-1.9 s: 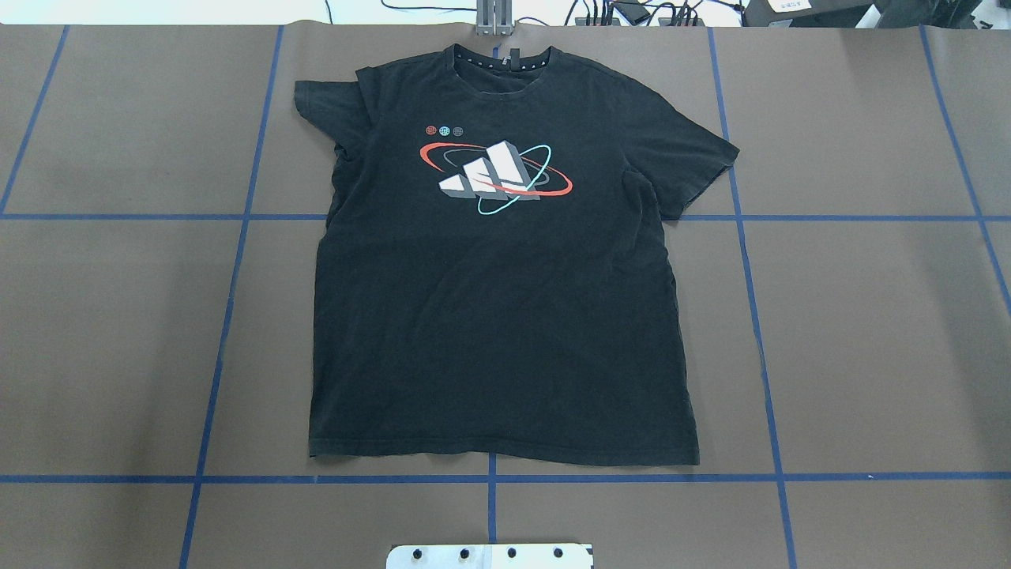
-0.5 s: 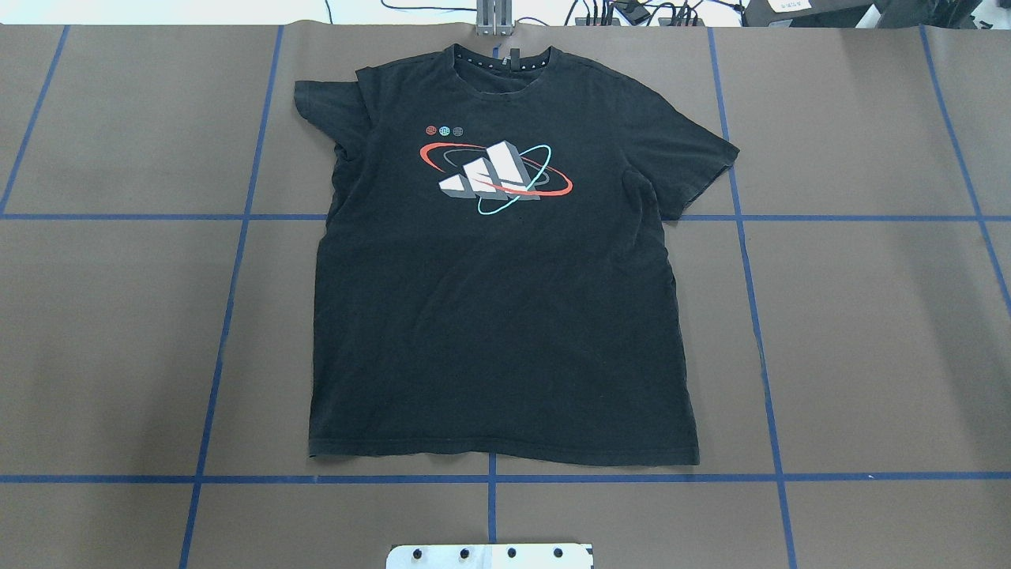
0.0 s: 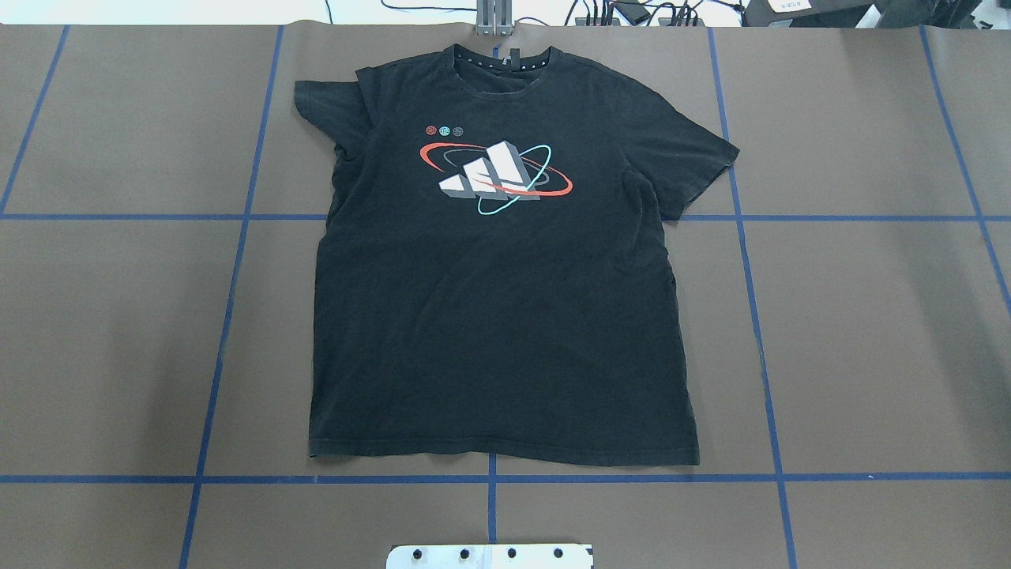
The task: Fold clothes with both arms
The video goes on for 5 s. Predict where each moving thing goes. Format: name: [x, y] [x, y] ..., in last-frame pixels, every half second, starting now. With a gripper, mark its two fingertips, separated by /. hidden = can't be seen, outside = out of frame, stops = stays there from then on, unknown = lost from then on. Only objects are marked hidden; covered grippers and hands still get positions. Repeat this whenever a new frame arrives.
robot's right gripper: outside outside [851, 139]/[905, 127] [756, 135]/[805, 133] [724, 141]/[766, 141] [714, 150]/[750, 149] [720, 155]/[739, 155] [722, 143]/[722, 143] [676, 102]/[677, 102] [586, 105]/[587, 105] [545, 115]/[545, 115]

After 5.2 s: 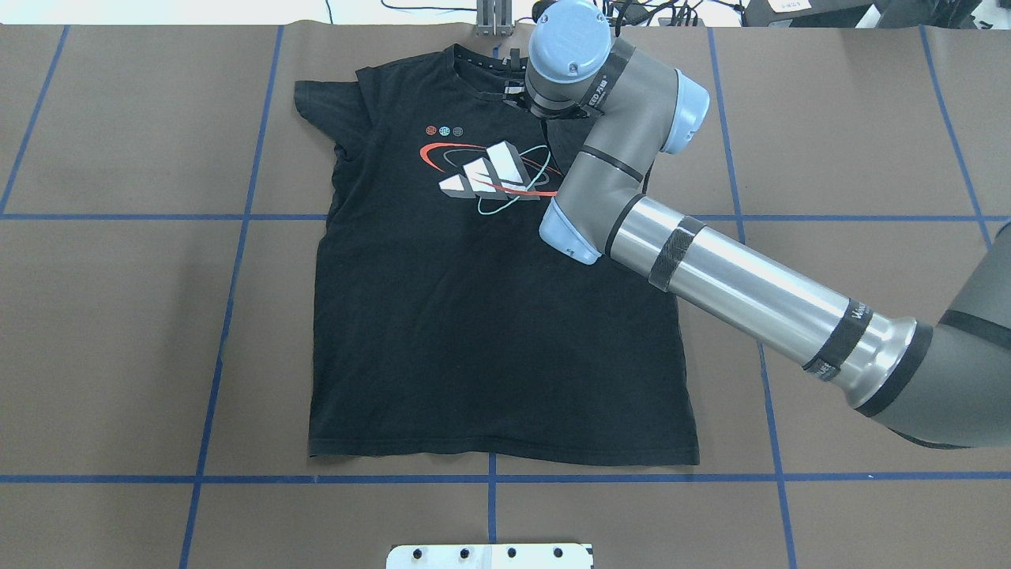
robot's left gripper: outside outside [16, 36]/[63, 61] outside/[200, 6] [227, 19]/[278, 25] [254, 66]/[304, 66] [280, 81]/[323, 81] [287, 88]/[322, 89] [299, 88]/[314, 88] [299, 87]/[311, 87] [309, 82]/[310, 82]
robot's right gripper: [540, 115]/[541, 115] [525, 109]/[554, 114] [542, 80]/[597, 86] [665, 83]/[720, 81] [767, 105]/[820, 98] [780, 110]/[834, 102] stops

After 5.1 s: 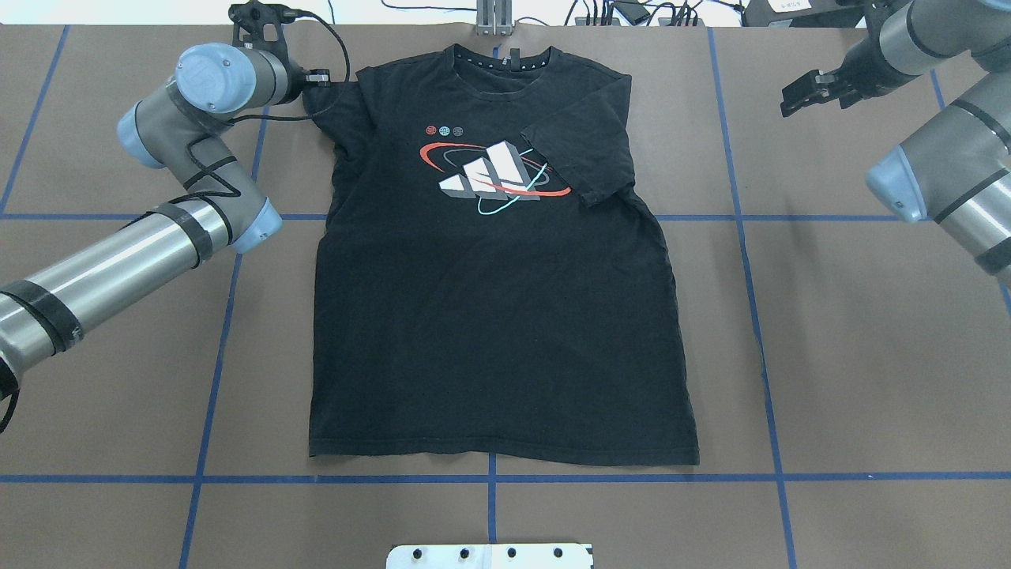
robot's left gripper: [313, 78]/[313, 78] [355, 64]/[355, 64] [428, 109]/[429, 108] [444, 114]/[451, 112] [373, 52]/[424, 49] [319, 48]/[370, 53] [337, 73]/[383, 77] [355, 110]/[385, 113] [356, 122]/[381, 124] [370, 122]/[375, 123] [374, 118]/[375, 118]

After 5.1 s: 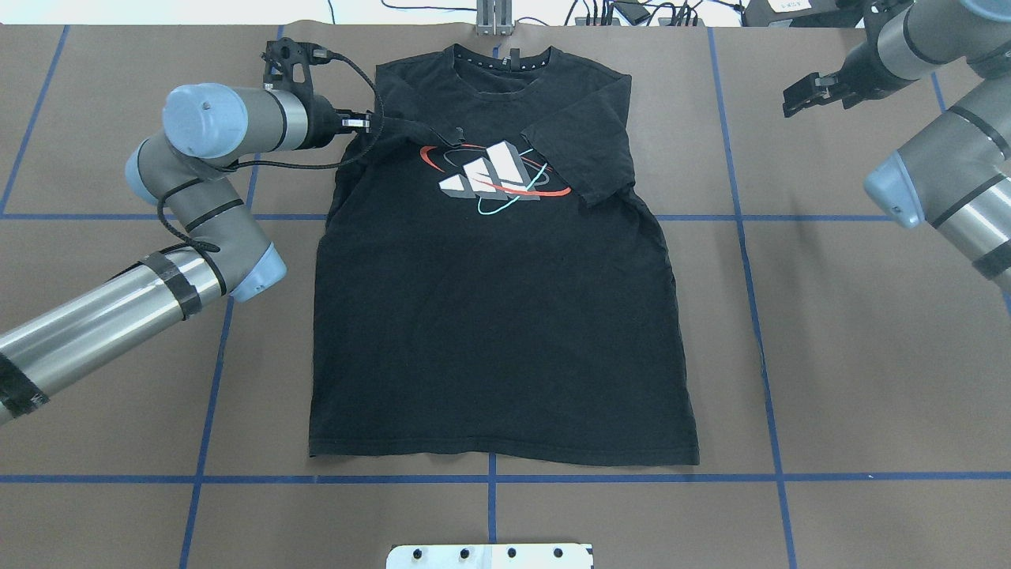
robot's left gripper: [371, 120]/[372, 120] [382, 142]/[383, 142] [407, 168]/[408, 168] [394, 165]/[421, 168] [350, 173]/[395, 179] [302, 208]/[345, 208] [298, 304]/[341, 298] [297, 419]/[345, 409] [304, 445]/[355, 433] [315, 440]/[349, 433] [308, 439]/[341, 432]
robot's right gripper: [785, 112]/[839, 104] [785, 112]/[839, 104] [785, 112]/[839, 104] [778, 113]/[832, 106] [746, 112]/[800, 112] [711, 176]/[767, 182] [702, 295]/[762, 303] [681, 349]/[742, 356] stops

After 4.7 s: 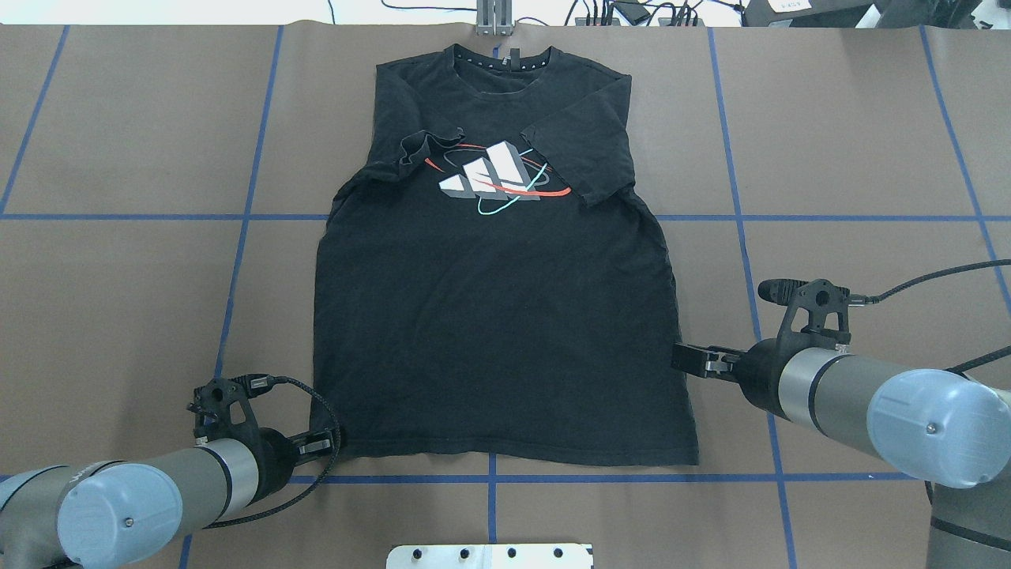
robot's left gripper: [314, 439]/[346, 432] [306, 439]/[339, 432] [310, 443]/[335, 438] [322, 440]/[323, 440] [328, 439]/[329, 439] [339, 439]/[340, 438] stops
robot's right gripper: [675, 351]/[736, 357] [675, 350]/[736, 357] [675, 350]/[737, 357] [676, 351]/[737, 357] [672, 359]/[733, 366] [667, 384]/[728, 387] [671, 405]/[724, 404] [670, 436]/[715, 434] [675, 449]/[709, 448] [681, 452]/[706, 451] [686, 452]/[694, 451]

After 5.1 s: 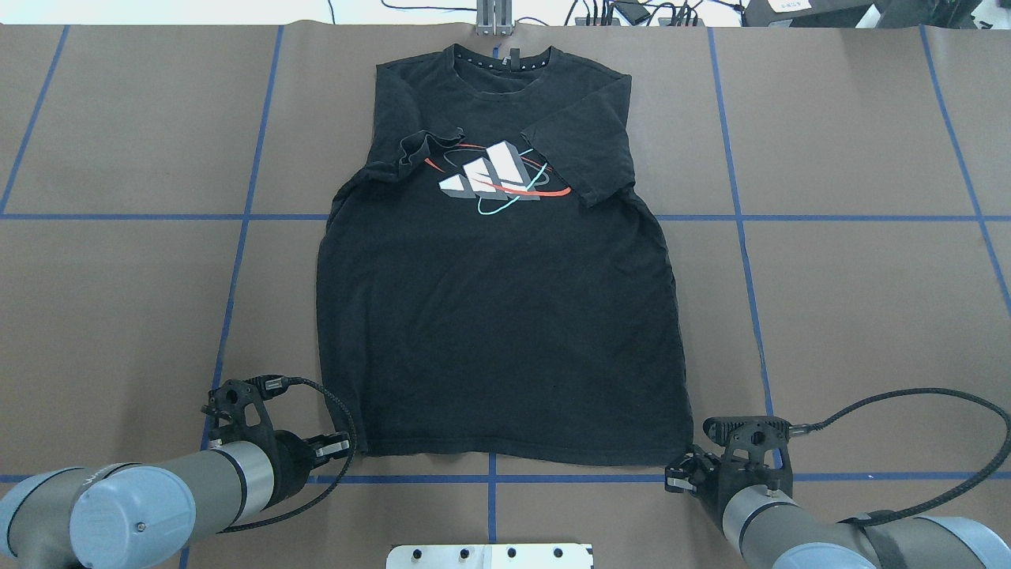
black printed T-shirt: [501, 273] [504, 280] [510, 319] [507, 391] [507, 370] [508, 328] [506, 295] [505, 283] [505, 275] [502, 268] [500, 263]
robot's left gripper: [347, 438]/[348, 438] [348, 442]/[349, 441] [339, 474]/[340, 474] outside [327, 470]/[328, 470] [348, 324]/[349, 324] [334, 223]/[335, 222] [342, 182]/[344, 181] [354, 164]/[355, 163] stops
robot's right gripper: [688, 451]/[692, 451] [685, 447]/[686, 447] [706, 492]/[708, 491] outside [716, 518]/[717, 518] [728, 405]/[729, 405] [711, 301]/[712, 301] [674, 221]/[675, 222] [655, 165]/[656, 165] [653, 149]/[654, 149] [652, 152]/[653, 152]

